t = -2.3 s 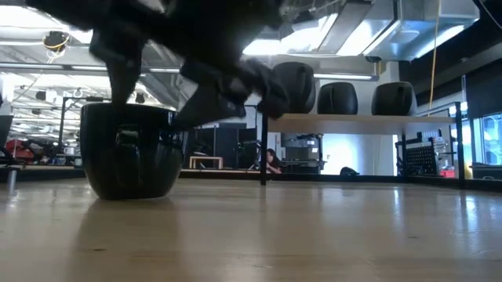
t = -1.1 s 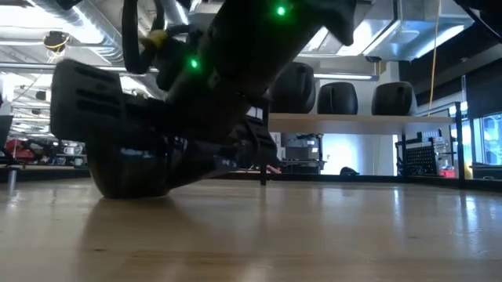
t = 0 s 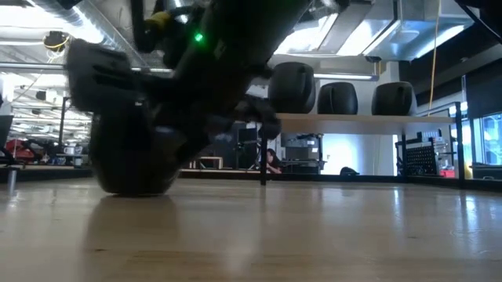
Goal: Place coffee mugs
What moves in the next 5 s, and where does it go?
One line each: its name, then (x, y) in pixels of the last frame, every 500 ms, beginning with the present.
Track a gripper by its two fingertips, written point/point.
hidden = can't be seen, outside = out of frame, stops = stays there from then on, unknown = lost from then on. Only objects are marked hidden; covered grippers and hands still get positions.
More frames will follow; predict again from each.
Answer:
glossy black mug: (136, 149) (190, 96) (276, 54) (323, 53) (358, 61) (351, 77) (345, 88) (343, 92) stops
robot's right gripper: (154, 160)/(163, 160) (206, 97)/(214, 99) (292, 53)/(299, 55) (338, 50)/(344, 52) (373, 58)/(378, 59) (361, 75)/(365, 75) (354, 89)/(359, 89) (353, 92)/(358, 92) (353, 93)/(359, 93) (350, 96)/(363, 95) (352, 81)/(368, 80)

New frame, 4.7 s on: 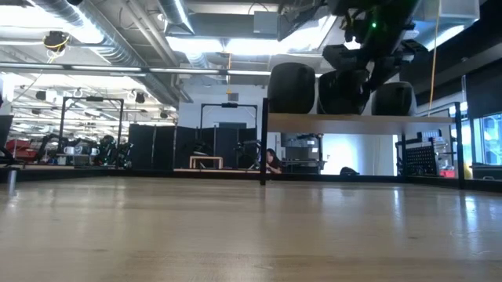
matte black rounded mug: hidden hidden hidden hidden hidden (5, 86) (162, 95) (230, 130) (243, 143) stops
robot's left gripper: outside outside outside outside outside outside (183, 107)/(183, 107) (235, 149)/(235, 149) (245, 132)/(246, 129) (204, 26)/(199, 18) (80, 12)/outside
robot's right gripper: (350, 96)/(366, 94) (358, 71)/(374, 70) outside/(309, 11) outside outside/(220, 23) outside/(290, 2) (377, 4)/(390, 37) (396, 17)/(407, 50) (405, 21)/(414, 54) outside/(358, 30) (234, 12)/(274, 56)

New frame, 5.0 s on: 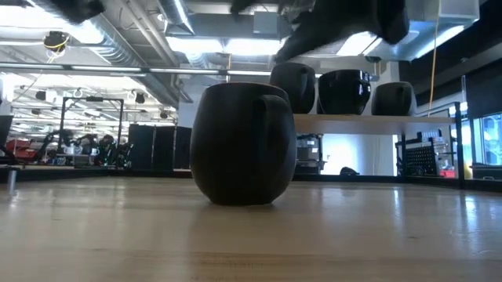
matte black rounded mug: (243, 143) (243, 143) (261, 130) (290, 108) (320, 86) (363, 59) (393, 58) (399, 59) (398, 59) (404, 74) (403, 85)
robot's left gripper: (80, 12)/outside (39, 22)/(21, 4) (29, 19)/outside (29, 19)/outside (22, 17)/outside (22, 17)/outside (22, 17)/outside (28, 18)/outside (40, 21)/(22, 3) (46, 23)/(30, 6) (52, 24)/(36, 7)
robot's right gripper: (234, 12)/(274, 56) (251, 85)/(291, 111) (247, 139)/(285, 154) (263, 145)/(271, 148) (314, 87)/(320, 90) (378, 48)/(384, 50) (409, 47)/(415, 48) (418, 48)/(423, 49) (413, 48)/(417, 49) (414, 65)/(418, 66) (415, 79)/(419, 80)

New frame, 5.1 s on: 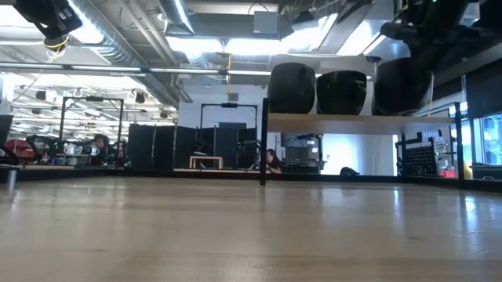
robot's left gripper: (53, 23)/(37, 6) (58, 22)/(43, 6) (58, 22)/(43, 6) (58, 23)/(43, 6) (58, 22)/(43, 6) (58, 23)/(43, 6) (58, 22)/(43, 6) outside outside outside outside
robot's right gripper: (413, 81)/(418, 81) (411, 84)/(415, 84) (409, 86)/(416, 86) (404, 84)/(413, 84) (411, 87)/(420, 87) (405, 86)/(423, 86) (402, 60)/(425, 63) outside/(362, 13) outside outside outside

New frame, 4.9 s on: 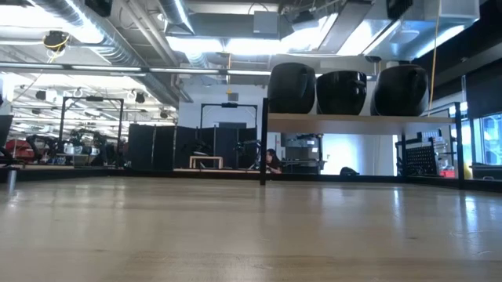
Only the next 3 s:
robot's left gripper: outside outside (121, 21)/(119, 19) (121, 39)/(120, 38) (131, 56)/(130, 55) (133, 72)/(133, 71) (133, 72)/(133, 71)
robot's right gripper: outside outside (394, 24)/(393, 26) (400, 47)/(398, 48) (401, 65)/(400, 66) stops

